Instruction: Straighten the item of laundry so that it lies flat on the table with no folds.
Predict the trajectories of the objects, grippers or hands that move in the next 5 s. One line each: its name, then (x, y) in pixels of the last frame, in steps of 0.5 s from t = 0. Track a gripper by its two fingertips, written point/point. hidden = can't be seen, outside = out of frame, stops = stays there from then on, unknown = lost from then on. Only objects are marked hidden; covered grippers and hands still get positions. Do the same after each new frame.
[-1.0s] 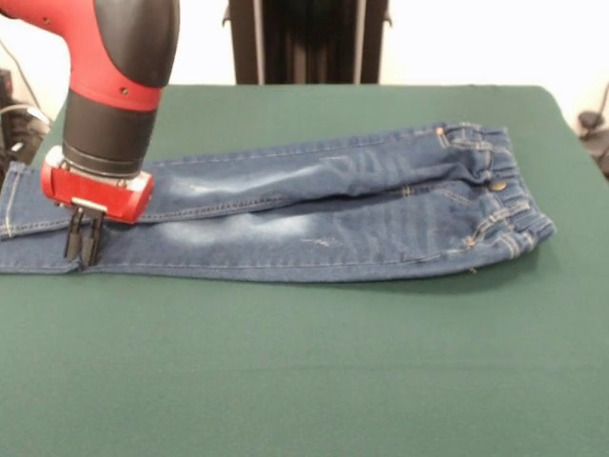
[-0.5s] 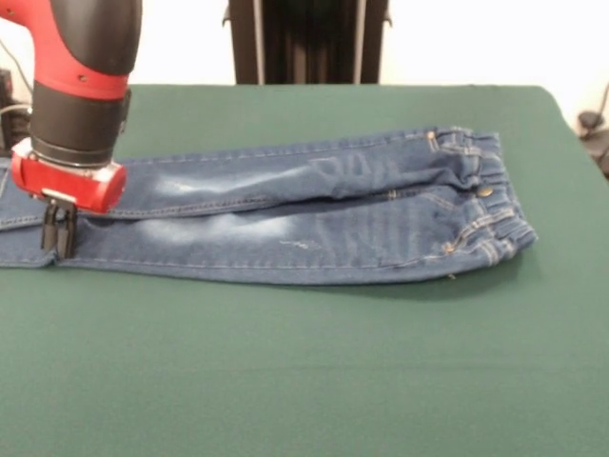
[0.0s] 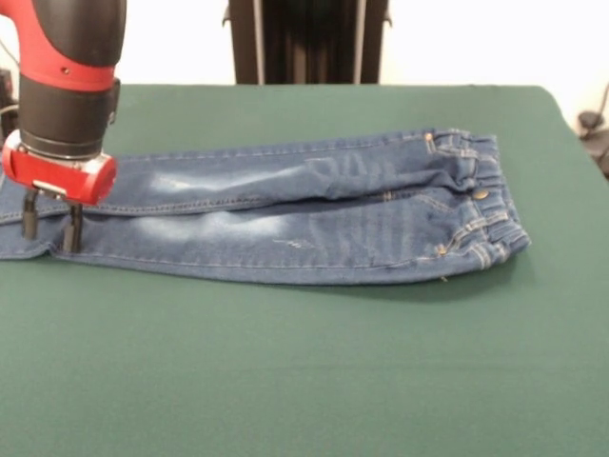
gripper: (69, 254)/(44, 246) (57, 249)/(20, 237) (42, 212)/(2, 198) (67, 177)/(31, 163) (99, 165)/(67, 151) (117, 181)/(89, 169) (117, 181)/(89, 169) (118, 180)/(92, 165) (128, 169)/(103, 152) (166, 137)/(143, 120) (157, 132)/(134, 115)

